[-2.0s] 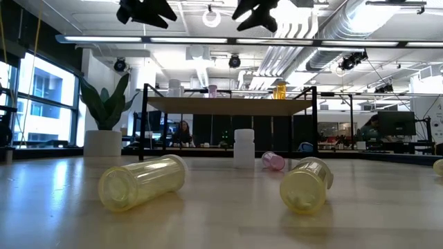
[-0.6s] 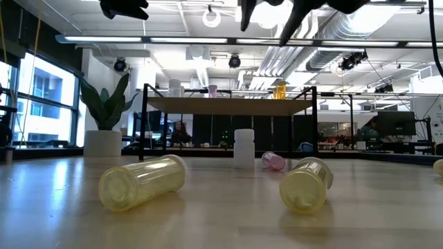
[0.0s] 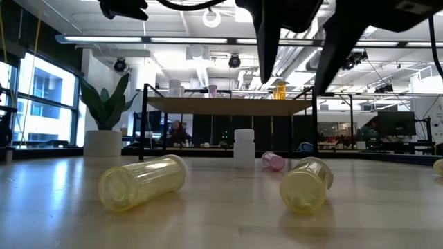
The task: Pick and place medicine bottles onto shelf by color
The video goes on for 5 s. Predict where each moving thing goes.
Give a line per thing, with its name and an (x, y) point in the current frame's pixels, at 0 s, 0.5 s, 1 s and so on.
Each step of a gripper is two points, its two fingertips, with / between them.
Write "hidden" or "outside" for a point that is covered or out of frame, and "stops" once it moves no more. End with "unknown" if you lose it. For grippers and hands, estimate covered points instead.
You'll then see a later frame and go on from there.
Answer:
pale yellow medicine bottle: (306, 185) (306, 185) (307, 185) (313, 185) (296, 157) (230, 39) hidden hidden hidden hidden hidden
robot's left gripper: (147, 19)/(147, 9) (147, 19)/(146, 10) (146, 19)/(146, 9) (146, 20)/(146, 10) (144, 19)/(141, 7) (142, 15)/outside (144, 2)/outside outside outside outside outside
robot's right gripper: (274, 82)/(320, 93) (289, 118)/(344, 130) (279, 169)/(335, 182) (302, 198)/(338, 205) (271, 149)/(296, 157) (221, 38)/(236, 48) outside outside outside outside outside

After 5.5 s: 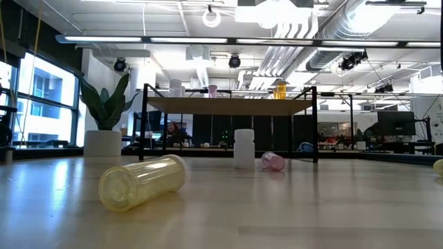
pale yellow medicine bottle: hidden hidden hidden (196, 17) (214, 26) (217, 26) (217, 26) (217, 26) (217, 25) (219, 30) (227, 43)
robot's left gripper: outside outside (192, 0)/outside (203, 25)/(205, 21) (222, 31)/(224, 27) (223, 30)/(225, 27) (223, 30)/(225, 27) (223, 30)/(225, 27) (222, 30)/(225, 25) (212, 31)/(218, 25) (196, 19)/(203, 15)
robot's right gripper: outside outside (221, 7)/(226, 15) outside outside/(218, 5) (217, 9)/(216, 19) (216, 7)/(215, 19) (216, 11)/(215, 17) (216, 11)/(215, 17) (217, 20)/(217, 25) (223, 34)/(226, 39)

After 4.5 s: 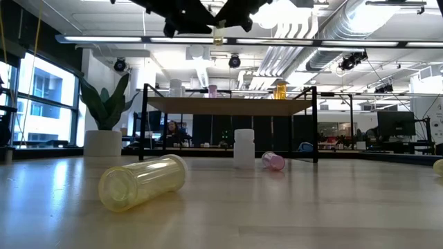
pale yellow medicine bottle: (219, 30) (227, 43) (249, 22) (251, 49) (248, 73) (246, 85) stops
robot's left gripper: (212, 31)/(218, 25) (196, 19)/(203, 15) (174, 7)/(181, 4) (165, 10)/(172, 8) stops
robot's right gripper: (217, 20)/(217, 25) (223, 34)/(226, 39) (244, 14)/(248, 18) (244, 45)/(248, 48) (241, 76)/(245, 78) (240, 85)/(245, 86) (241, 89)/(246, 90) (241, 90)/(246, 91) (240, 91)/(247, 93) (242, 83)/(249, 85) (243, 53)/(250, 57)

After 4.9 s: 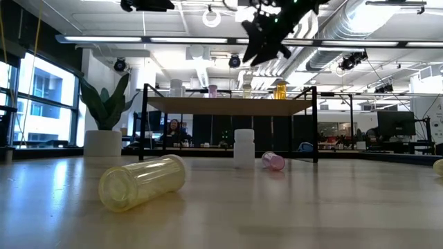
robot's left gripper: (167, 10)/(173, 8) (172, 6)/(177, 4) outside outside outside outside outside outside outside outside outside
robot's right gripper: (243, 62)/(250, 65) (249, 41)/(255, 47) (252, 38)/(257, 46) (251, 26)/(254, 36) (259, 15)/(260, 27) (312, 15)/(315, 31) (403, 25)/(406, 33) outside outside outside outside

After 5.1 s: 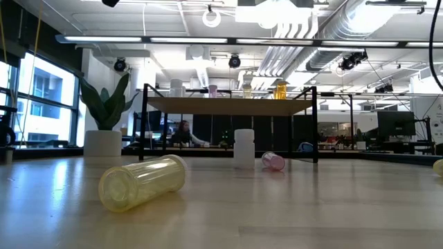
pink medicine bottle: hidden hidden hidden hidden hidden hidden (380, 54) (326, 35) (255, 9) hidden hidden
robot's right gripper: outside outside outside outside outside outside (416, 61)/(420, 72) (301, 26)/(305, 36) outside outside outside

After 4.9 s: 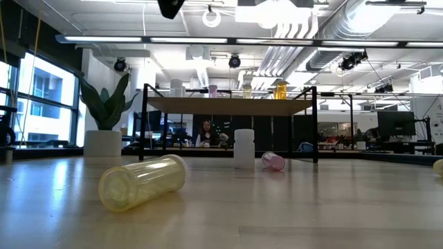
pink medicine bottle: hidden hidden hidden hidden (214, 3) (212, 16) (208, 24) (208, 23) (209, 17) stops
robot's left gripper: outside outside outside outside (219, 8)/(221, 1) (213, 28)/(216, 24) (207, 35)/(211, 32) (207, 35)/(211, 32) (209, 27)/(213, 25) stops
robot's right gripper: outside outside outside outside outside/(232, 1) outside outside/(223, 5) outside/(218, 1) outside/(213, 10) (206, 1)/(207, 11) (206, 4)/(207, 10)

